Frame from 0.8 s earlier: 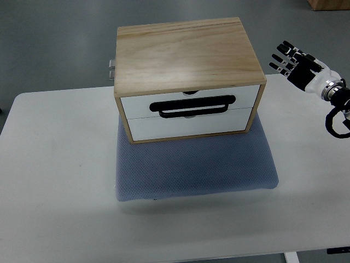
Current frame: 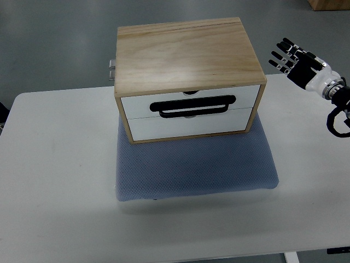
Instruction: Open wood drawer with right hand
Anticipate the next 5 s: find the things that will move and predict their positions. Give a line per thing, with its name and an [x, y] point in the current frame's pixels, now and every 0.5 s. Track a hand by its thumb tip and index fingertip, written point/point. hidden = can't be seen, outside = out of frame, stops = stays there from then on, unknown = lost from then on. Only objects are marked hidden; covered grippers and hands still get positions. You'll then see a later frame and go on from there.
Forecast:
black and white robot hand: [296, 53]/[284, 39] [299, 52]/[286, 37] [315, 41]/[301, 18] [336, 25]/[330, 17] [327, 40]/[312, 20] [282, 87]/[251, 55] [236, 135]/[190, 91] [223, 142]/[180, 101] [224, 137]/[186, 98] [225, 136]/[189, 99] [224, 140]/[191, 102]

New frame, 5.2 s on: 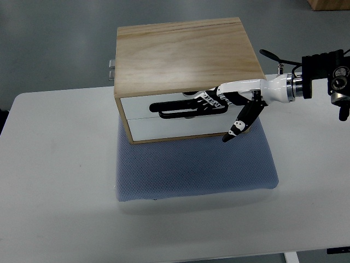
white-front wooden drawer with black handle: [190, 102] [191, 104] [192, 107] [193, 112] [194, 116] [195, 119] stops
black and white robot hand: [223, 141]/[191, 103] [225, 142]/[193, 104] [231, 149]/[198, 110] [238, 161]/[202, 119] [248, 169]/[207, 127] [263, 168]/[220, 124] [287, 124]/[251, 81] [306, 58]/[296, 36] [315, 16]/[321, 7] [294, 56]/[280, 37] [292, 58]/[277, 40]

